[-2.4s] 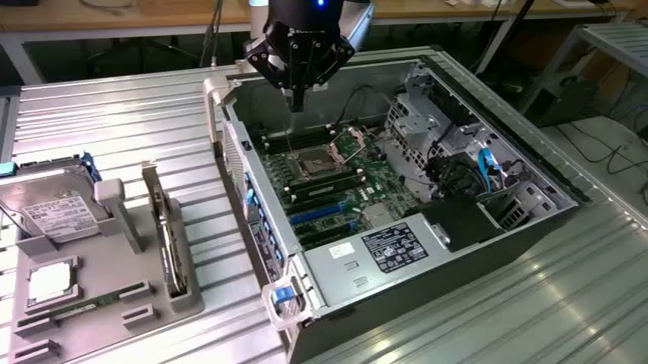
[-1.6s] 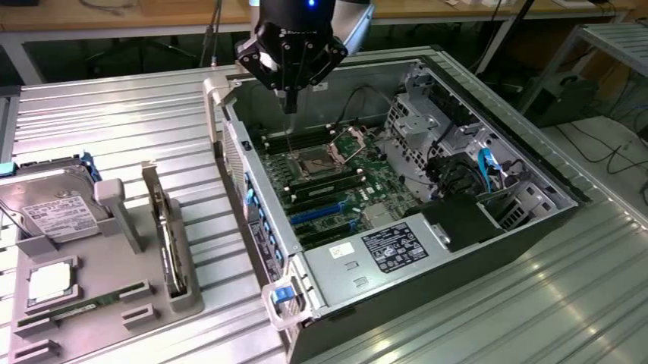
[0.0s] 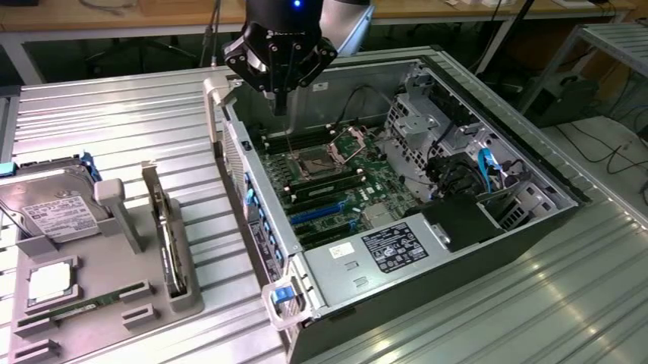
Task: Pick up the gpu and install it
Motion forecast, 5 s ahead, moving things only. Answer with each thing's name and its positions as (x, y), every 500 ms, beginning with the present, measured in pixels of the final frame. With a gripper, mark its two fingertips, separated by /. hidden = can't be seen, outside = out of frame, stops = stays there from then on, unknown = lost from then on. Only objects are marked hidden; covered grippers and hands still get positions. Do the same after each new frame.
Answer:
gripper: (279, 111)/(279, 111) (278, 111)/(277, 111) (275, 112)/(274, 112) (272, 113)/(272, 113) (269, 114)/(269, 114) (267, 114)/(266, 114) (264, 115)/(264, 115) (262, 116)/(261, 116) (259, 116)/(258, 117) (256, 117)/(256, 117) (253, 118)/(253, 118)

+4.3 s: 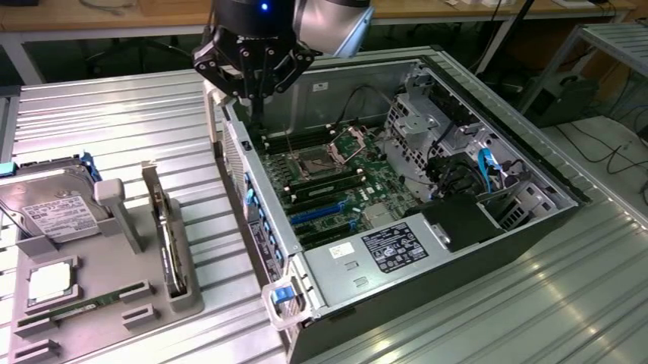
gripper: (257, 117)/(257, 117) (254, 118)/(254, 118) (252, 118)/(252, 118) (249, 119)/(249, 119) (246, 120)/(246, 120) (243, 121)/(243, 121) (240, 122)/(240, 122) (237, 124)/(236, 124) (234, 126)/(233, 126) (232, 130)/(232, 130) (232, 135)/(232, 135)

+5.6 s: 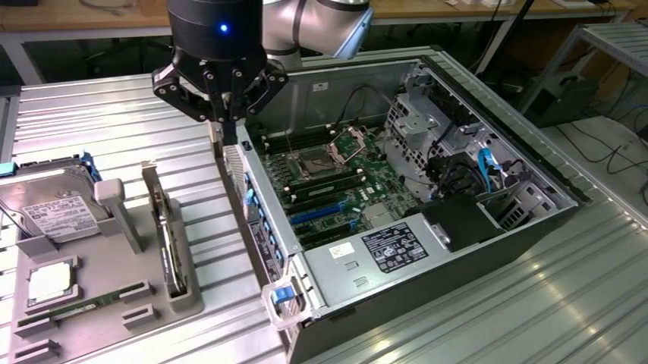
gripper: (231, 139)/(230, 140) (226, 141)/(225, 141) (221, 143)/(221, 143) (216, 145)/(216, 145) (212, 145)/(212, 145) (209, 146)/(208, 146) (203, 148)/(202, 148) (194, 150)/(194, 150) (186, 152)/(186, 152) (175, 155)/(175, 155) (162, 159)/(162, 159)

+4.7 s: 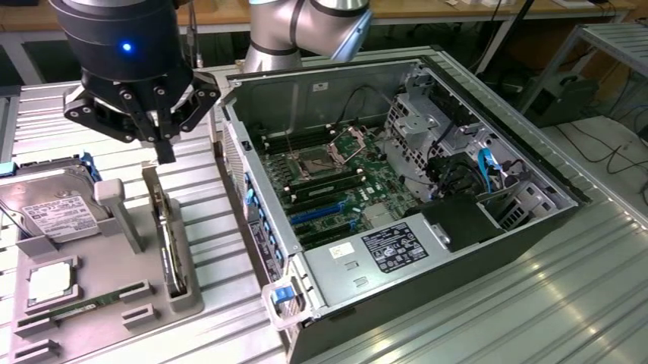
gripper: (169, 157)/(168, 157) (158, 161)/(158, 161) (146, 166)/(145, 166) (139, 169)/(138, 169) (134, 172)/(134, 172) (134, 172)/(133, 173) (134, 172)/(133, 173) (135, 172)/(132, 173) (150, 168)/(115, 176) (158, 165)/(105, 177) (161, 164)/(102, 177)

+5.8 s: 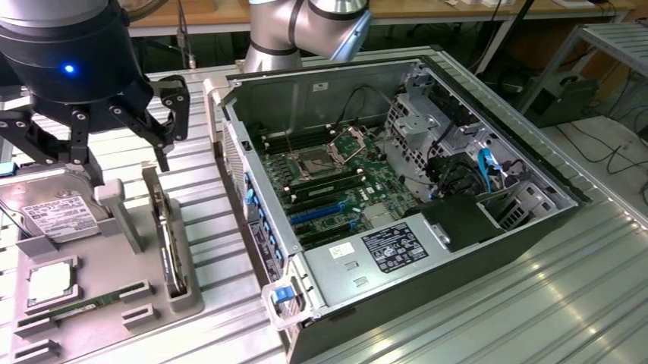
gripper: (162, 166)/(103, 179) (162, 168)/(104, 181) (163, 170)/(104, 182) (163, 171)/(105, 184) (163, 172)/(105, 185) (163, 174)/(106, 187) (164, 178)/(108, 191) (165, 181)/(109, 194) (166, 183)/(110, 196) stops

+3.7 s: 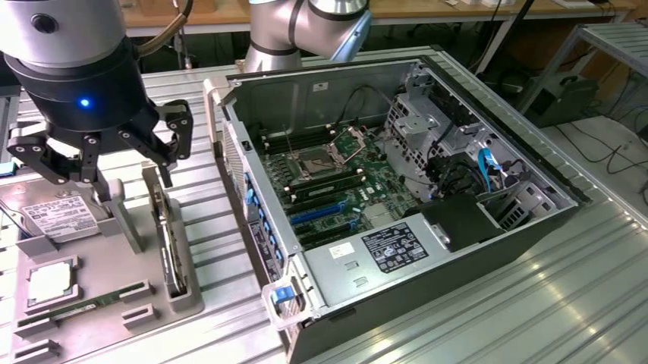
gripper: (165, 182)/(110, 195) (166, 183)/(111, 196) (166, 185)/(111, 198) (167, 187)/(112, 199) (167, 188)/(113, 201) (168, 190)/(114, 203) (168, 192)/(115, 205) (168, 194)/(115, 206) (167, 196)/(114, 209) (169, 199)/(116, 211) (170, 201)/(118, 214)

